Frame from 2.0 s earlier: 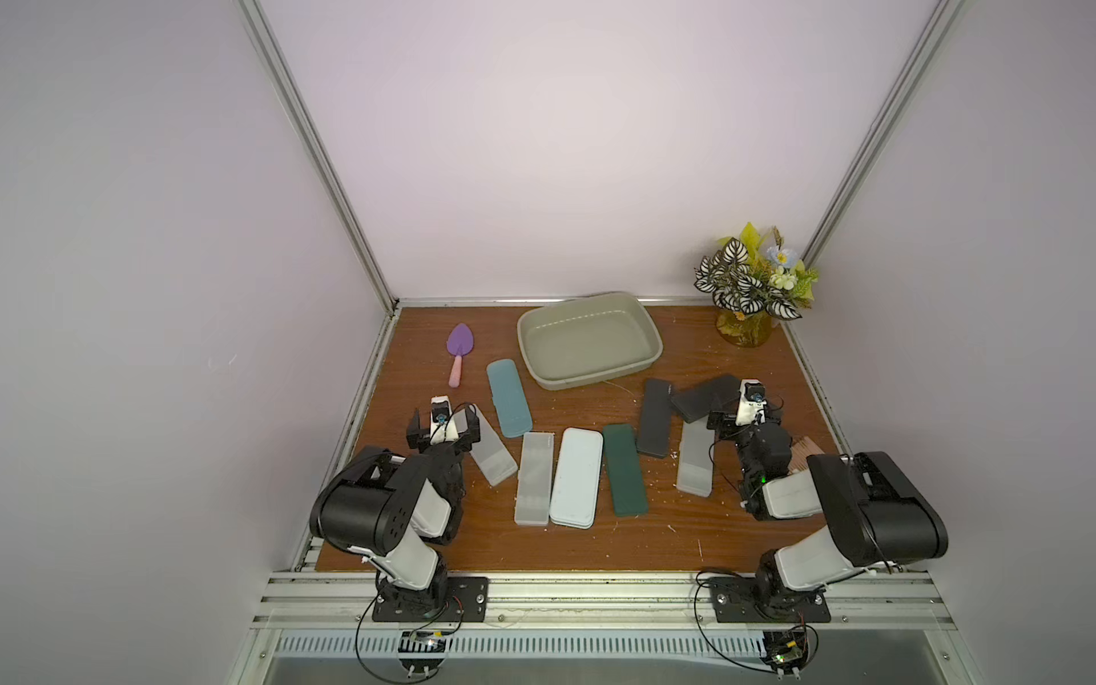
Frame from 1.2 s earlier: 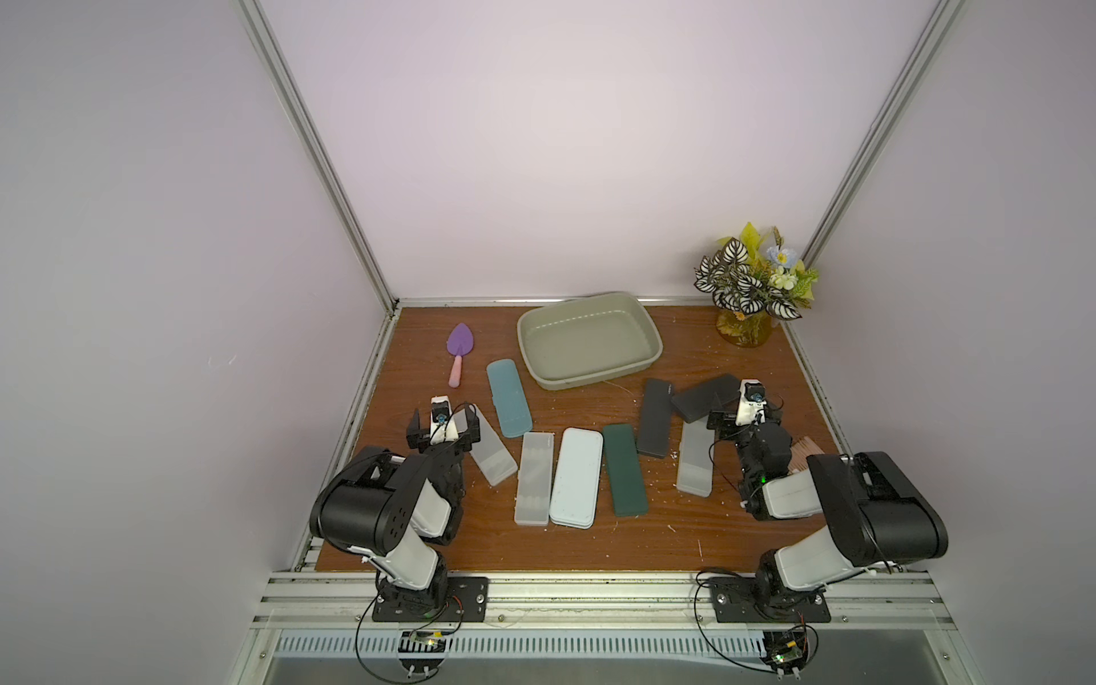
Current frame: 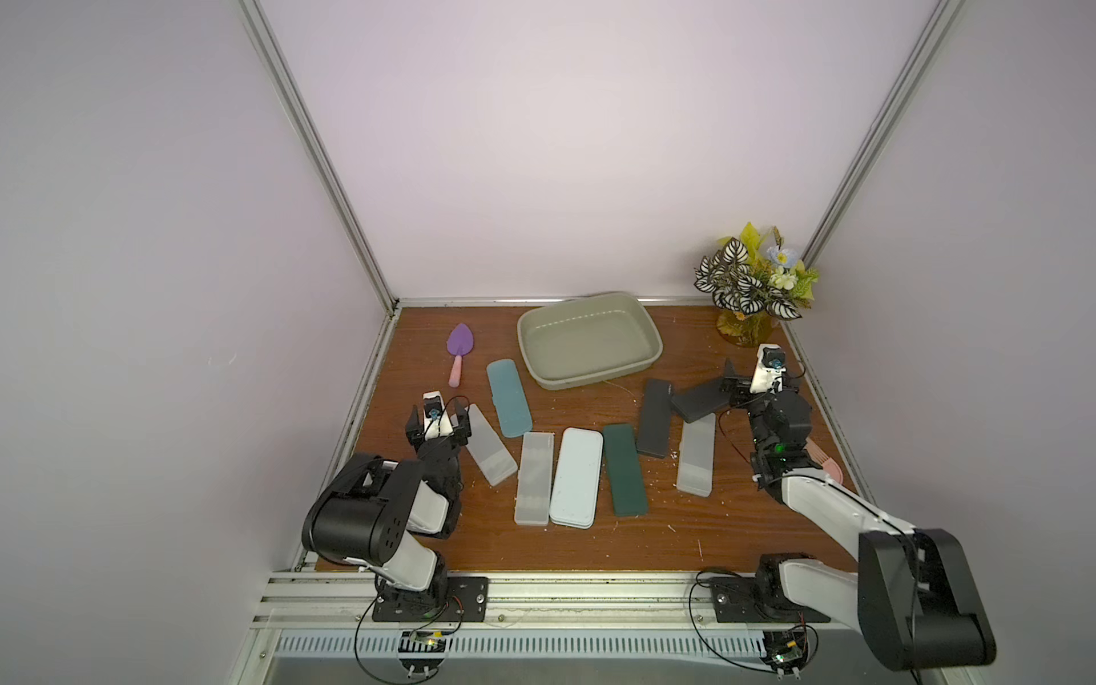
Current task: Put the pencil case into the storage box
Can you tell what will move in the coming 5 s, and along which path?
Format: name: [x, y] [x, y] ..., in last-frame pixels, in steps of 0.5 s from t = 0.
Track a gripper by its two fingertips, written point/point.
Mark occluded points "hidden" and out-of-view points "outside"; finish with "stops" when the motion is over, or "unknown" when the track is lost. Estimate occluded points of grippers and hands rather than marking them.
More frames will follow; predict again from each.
gray-green storage box: [589, 339] [589, 339] [589, 339] [589, 339] [589, 339] [590, 339] [591, 344] [584, 367] stops
dark gray pencil case: [654, 418] [654, 418] [654, 418] [654, 418] [654, 418] [654, 418] [655, 421] [662, 437] stops
robot's left gripper: [419, 407]/[454, 399] [428, 355]/[466, 350] [445, 347]/[476, 344] [499, 341]/[520, 335] [518, 339]/[537, 333] [524, 355]/[541, 351] [527, 363]/[532, 362] [511, 378]/[515, 377] [503, 382]/[516, 382] [482, 364]/[514, 360] [465, 376]/[500, 372]
robot's right gripper: [726, 361]/[772, 363] [720, 382]/[763, 387] [709, 371]/[751, 380] [695, 395]/[734, 403] [693, 398]/[731, 405] [693, 401]/[732, 407] [695, 404]/[735, 410] [698, 408]/[738, 413] [701, 400]/[740, 412] [715, 378]/[748, 405] [702, 379]/[726, 412]

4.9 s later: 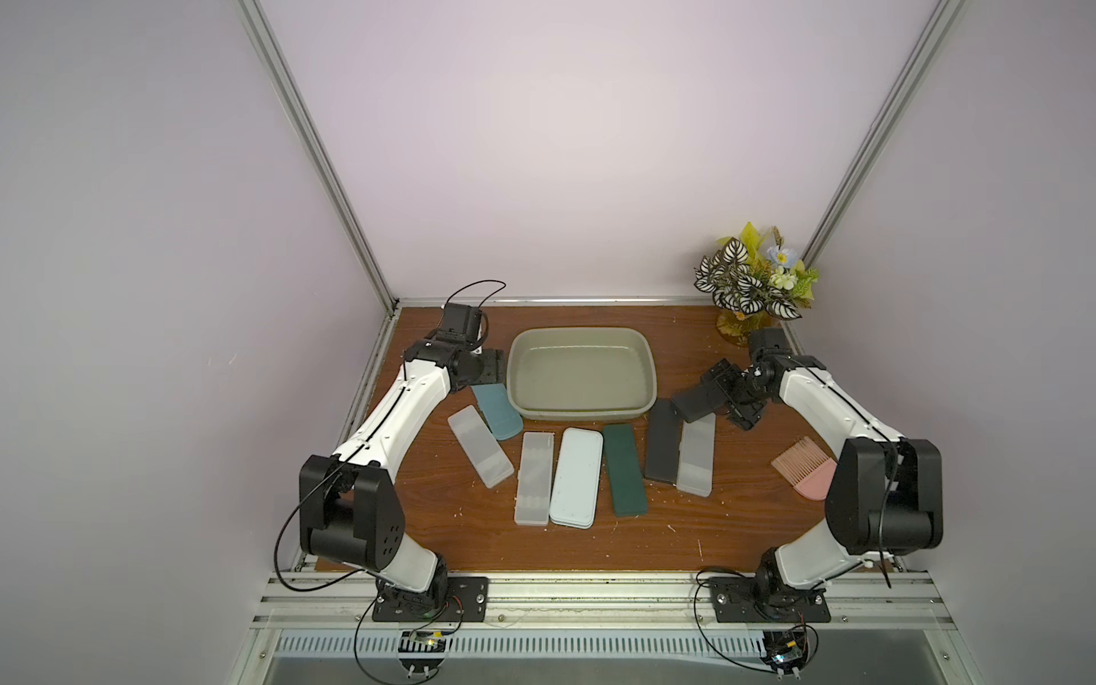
black pencil case: [707, 397] [707, 397] [710, 397] [714, 399] [726, 399] [722, 383] [666, 356] [619, 355] [617, 356] [622, 369] [623, 373]
robot's left gripper: [465, 372]/[500, 368] [463, 384]/[497, 379] [463, 386]/[496, 381] [464, 388]/[496, 383] [465, 388]/[495, 384] [464, 384]/[494, 380] [458, 381]/[489, 376] [455, 391]/[486, 385] stops
robot's right gripper: [703, 382]/[727, 415] [699, 369]/[727, 397] [695, 386]/[726, 411] [697, 393]/[727, 417] [703, 406]/[726, 424] [710, 396]/[738, 410] [640, 356]/[671, 358] [594, 364]/[621, 363] [604, 369]/[632, 369] [610, 383]/[638, 382] [605, 375]/[641, 374]

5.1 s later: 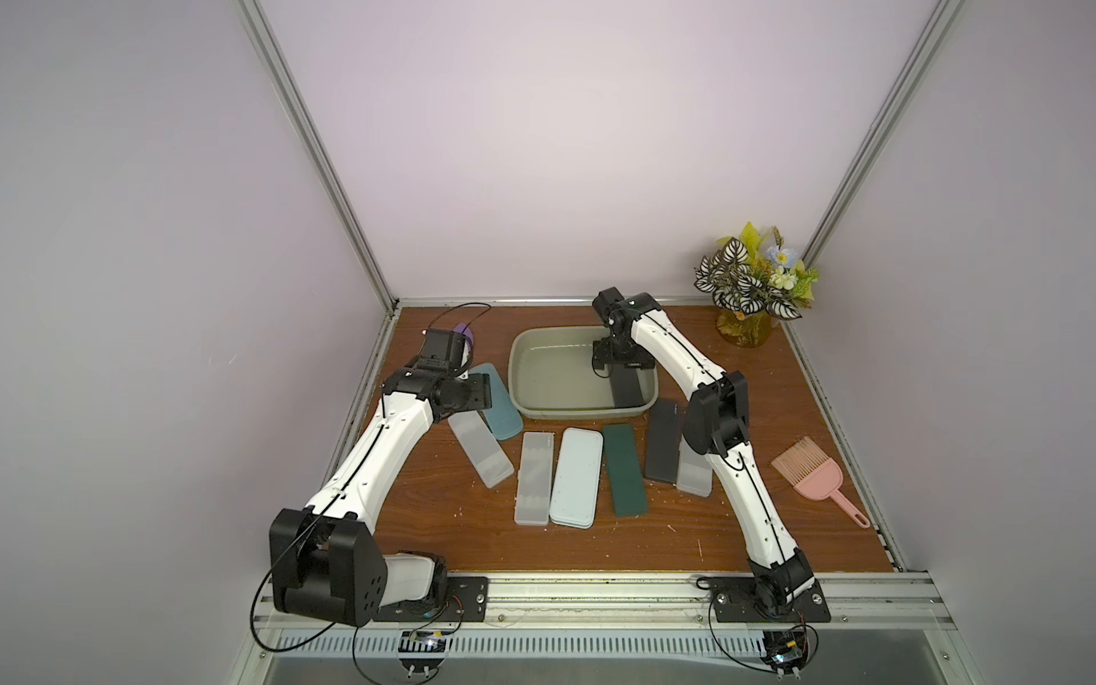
frosted translucent pencil case: [481, 445] [481, 445] [481, 445] [481, 445] [484, 441] [482, 444] [481, 442] [480, 418] [515, 371] [540, 366] [542, 374]
robot's left gripper: [456, 398]/[487, 393] [458, 435]/[490, 426] [465, 455]/[501, 441] [466, 466]/[504, 450] [474, 466]/[511, 451] [474, 471]/[510, 458] [476, 472]/[504, 462] [472, 446]/[500, 437] [515, 386]/[542, 381] [535, 380]/[560, 379] [531, 391]/[555, 391]
robot's right gripper: [604, 365]/[640, 365] [627, 355]/[672, 354] [644, 391]/[689, 390] [646, 385]/[690, 385] [647, 386]/[691, 386] [648, 387]/[692, 387] [648, 389]/[692, 389] [649, 388]/[693, 388] [662, 386]/[707, 387] [669, 394]/[714, 395] [670, 402]/[715, 403]

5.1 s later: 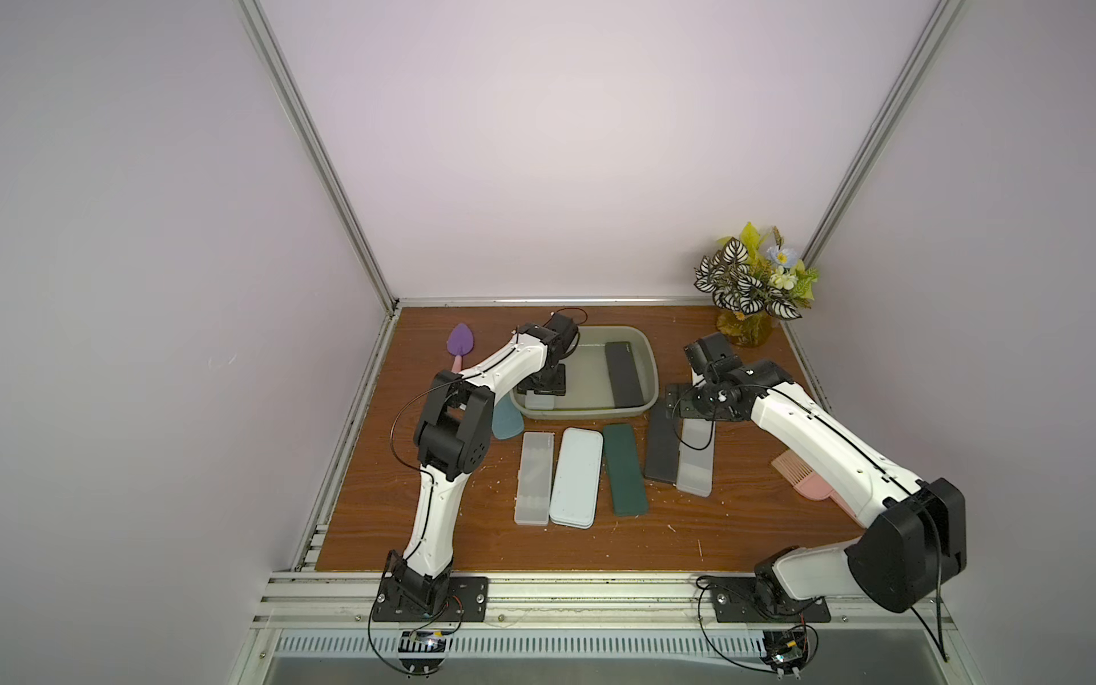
frosted translucent pencil case: [695, 452] [695, 452] [695, 452] [695, 452] [695, 452] [696, 439] [699, 399] [682, 362] [594, 342] [588, 361] [590, 370]
robot's left gripper: [530, 392]/[554, 391] [523, 382]/[558, 381] [509, 354]/[551, 349] [495, 370]/[538, 365] [495, 371]/[538, 366] [495, 371]/[538, 366] [494, 373]/[537, 369] [475, 385]/[519, 379] [455, 395]/[501, 388] stops
robot's right gripper: [671, 405]/[714, 406] [681, 406]/[726, 410] [689, 435]/[732, 442] [683, 443]/[725, 451] [680, 448]/[719, 456] [682, 450]/[715, 458] [697, 443]/[728, 450] [661, 355]/[692, 358] [580, 345]/[607, 344] [574, 363]/[600, 361] [576, 377]/[604, 375]

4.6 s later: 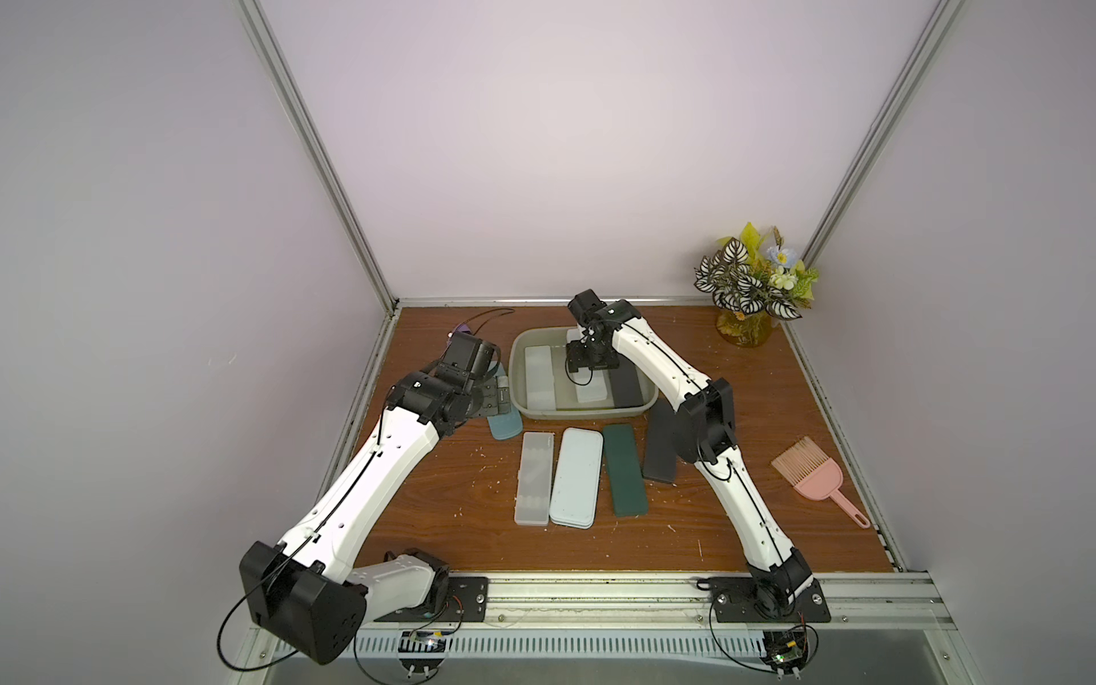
robot's left gripper: [454, 400]/[500, 393] [454, 399]/[499, 393] [454, 399]/[499, 393] [457, 401]/[496, 396] [456, 402]/[496, 397] [459, 409]/[500, 403] [471, 423]/[510, 415] [468, 406]/[504, 394] [476, 403]/[510, 389] stops
robot's right gripper: [573, 367]/[599, 365] [577, 377]/[607, 374] [573, 359]/[596, 356] [563, 378]/[571, 377] [574, 384]/[585, 384] [568, 355]/[589, 354] [622, 383]/[648, 382] [647, 397]/[674, 398] [654, 399]/[681, 400] stops

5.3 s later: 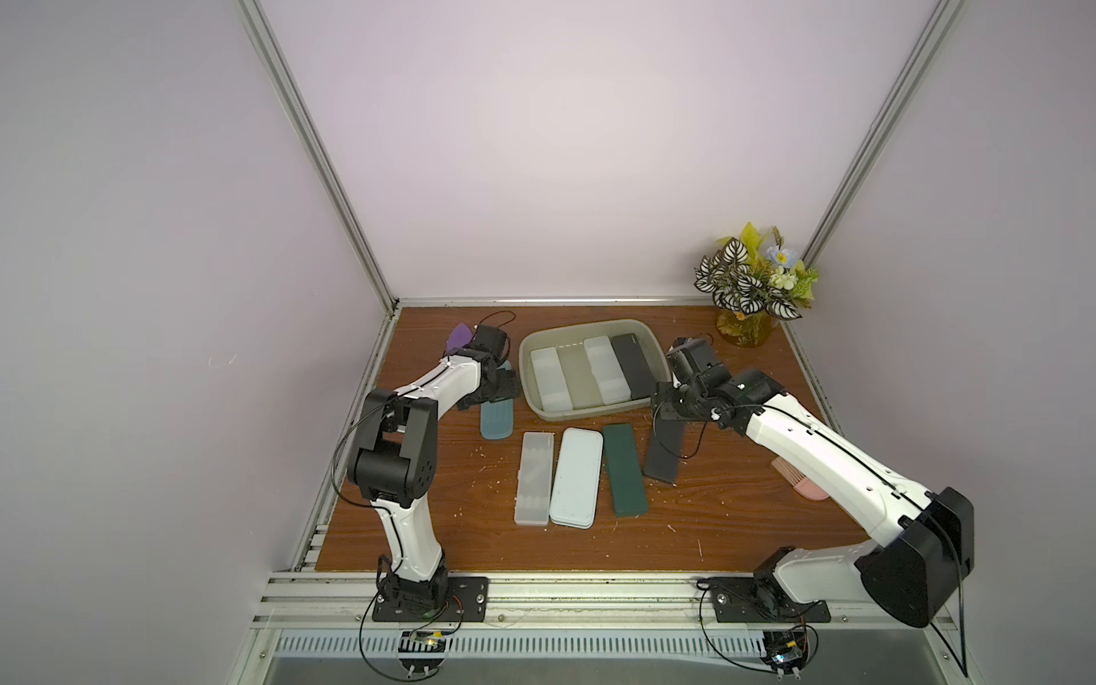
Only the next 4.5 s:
blue pencil case: [497, 401] [497, 401] [497, 401] [502, 389] [517, 361] [551, 342] [575, 347] [579, 359] [580, 370] [581, 377]
robot's left gripper: [473, 401]/[510, 392] [481, 406]/[517, 398] [478, 414]/[513, 407] [479, 420]/[507, 414] [481, 377]/[511, 370] [550, 346]/[578, 342] [568, 350]/[594, 345] [572, 366]/[598, 361] [569, 379]/[595, 374] [562, 385]/[594, 379]
robot's right gripper: [652, 400]/[684, 401] [652, 400]/[684, 401] [652, 402]/[684, 403] [654, 401]/[686, 402] [663, 400]/[695, 402] [680, 404]/[713, 408] [685, 408]/[717, 412] [687, 409]/[720, 414] stops

